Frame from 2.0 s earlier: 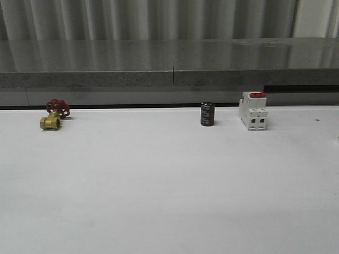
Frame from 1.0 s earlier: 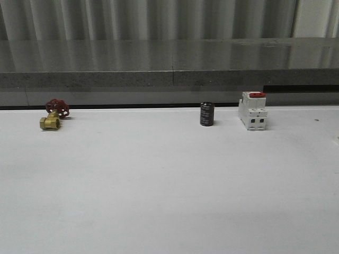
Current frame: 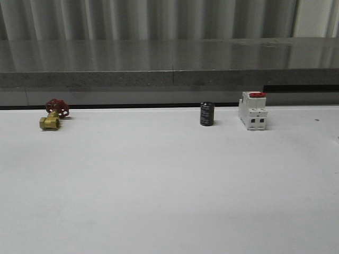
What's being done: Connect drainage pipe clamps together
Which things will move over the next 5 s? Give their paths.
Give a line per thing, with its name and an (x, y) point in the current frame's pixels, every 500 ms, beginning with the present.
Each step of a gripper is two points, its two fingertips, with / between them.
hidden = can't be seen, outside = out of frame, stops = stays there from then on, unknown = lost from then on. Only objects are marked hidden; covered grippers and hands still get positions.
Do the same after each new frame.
white half-ring pipe clamp: hidden hidden hidden hidden hidden hidden (30, 104) (90, 124) (105, 167) (106, 168) (107, 169)
robot's left gripper: outside outside outside outside outside outside outside (67, 127)/(76, 126) (85, 166)/(95, 167) (87, 169)/(97, 169) (80, 162)/(113, 162)

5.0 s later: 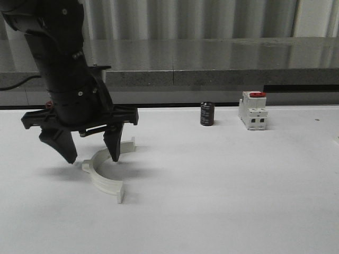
robot's left gripper: (80, 162)/(113, 162) (19, 54)/(52, 55) outside outside outside stops

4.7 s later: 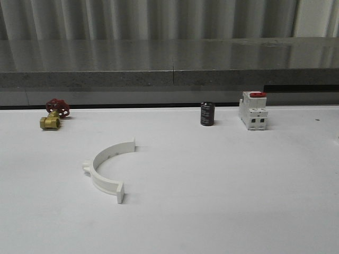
white half-ring pipe clamp: hidden hidden hidden (242, 132) (186, 153) (152, 166) stops
robot's right gripper: outside outside outside (254, 135)/(267, 135) (186, 165)/(198, 165) (163, 167)/(175, 167) (161, 168)/(179, 168) (150, 144)/(180, 146) (245, 70)/(281, 70) outside outside

